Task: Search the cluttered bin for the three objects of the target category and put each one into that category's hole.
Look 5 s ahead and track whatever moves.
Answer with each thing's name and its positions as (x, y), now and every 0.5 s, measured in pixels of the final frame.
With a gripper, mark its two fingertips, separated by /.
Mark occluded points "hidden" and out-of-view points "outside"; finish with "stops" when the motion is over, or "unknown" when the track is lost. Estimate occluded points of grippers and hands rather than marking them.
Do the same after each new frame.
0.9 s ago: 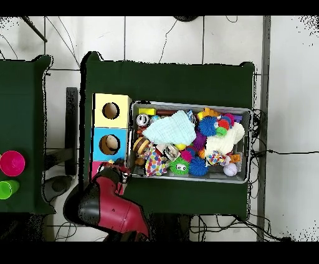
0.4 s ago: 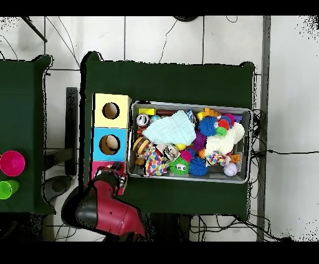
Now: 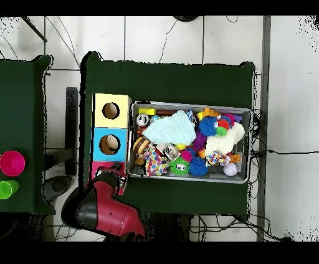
gripper: (122, 164)/(122, 164) (122, 164)/(122, 164) (122, 164)/(122, 164) (129, 163)/(129, 163) (139, 159)/(139, 159) (145, 159)/(145, 159) (166, 158)/(166, 158) (182, 162)/(182, 162) (192, 159)/(192, 159) (203, 153)/(203, 153) (211, 148)/(211, 148)

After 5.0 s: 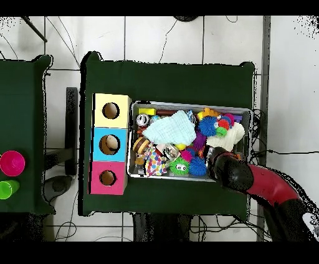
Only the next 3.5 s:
blue spiky ball: (208, 126) (208, 126) (209, 126) (208, 126) (207, 127) (206, 127) (203, 127) (198, 127)
multicolored pom-pom ball: (224, 125) (224, 124) (225, 122) (224, 122) (224, 122) (222, 123) (221, 123) (216, 123)
purple spiky ball: (199, 141) (199, 141) (199, 141) (199, 141) (198, 141) (198, 141) (196, 141) (192, 142)
gripper: (211, 148)/(211, 148) (218, 138)/(218, 138) (219, 128)/(219, 128) (216, 128)/(216, 128) (215, 129)/(215, 129) (213, 129)/(213, 129) (209, 131)/(209, 131) (201, 134)/(201, 134)

